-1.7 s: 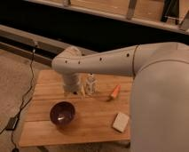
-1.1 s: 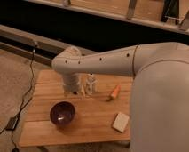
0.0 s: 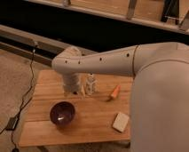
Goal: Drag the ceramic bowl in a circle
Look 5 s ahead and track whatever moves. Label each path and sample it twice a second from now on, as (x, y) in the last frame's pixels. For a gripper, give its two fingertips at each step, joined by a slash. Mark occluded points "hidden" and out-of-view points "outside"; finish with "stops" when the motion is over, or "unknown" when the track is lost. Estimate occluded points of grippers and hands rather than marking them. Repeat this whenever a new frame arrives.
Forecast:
dark purple ceramic bowl: (62, 114) (62, 114) (62, 114) (62, 114) (62, 114) (62, 114) (62, 114) (62, 114) (63, 114) (62, 118) (67, 115)
robot's right gripper: (67, 100)/(85, 98) (67, 100)/(85, 98) (67, 100)/(85, 98) (67, 100)/(85, 98) (67, 102)/(85, 99) (66, 110)/(84, 105) (66, 119)/(84, 113) (67, 122)/(83, 116) (70, 121)/(81, 116) (74, 117)/(76, 117) (77, 115)/(78, 115)

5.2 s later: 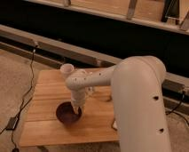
dark purple ceramic bowl: (69, 113) (72, 106) (64, 103) (59, 111) (53, 119) (68, 124) (80, 114) (75, 104) (60, 102) (63, 112) (65, 122)
robot's right gripper: (79, 113)/(81, 113) (83, 106)/(84, 106) (74, 103)/(75, 103) (66, 105)/(67, 104) (65, 114)/(66, 114) (79, 118)/(80, 117) (90, 110)/(91, 109) (85, 101)/(86, 100) (70, 100)/(72, 100) (65, 112)/(67, 111) (77, 117)/(78, 116)

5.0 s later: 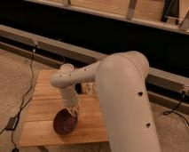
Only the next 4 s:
dark purple ceramic bowl: (65, 122) (71, 112) (70, 109) (65, 112) (59, 115) (57, 116) (58, 117) stops
robot's right gripper: (77, 117)/(78, 116) (87, 109)/(88, 109) (79, 102)/(80, 102) (71, 107)/(72, 106) (66, 113)/(71, 111) (60, 116)/(77, 111) (61, 117)/(79, 111) (62, 116)/(80, 110) (62, 111)/(81, 104)

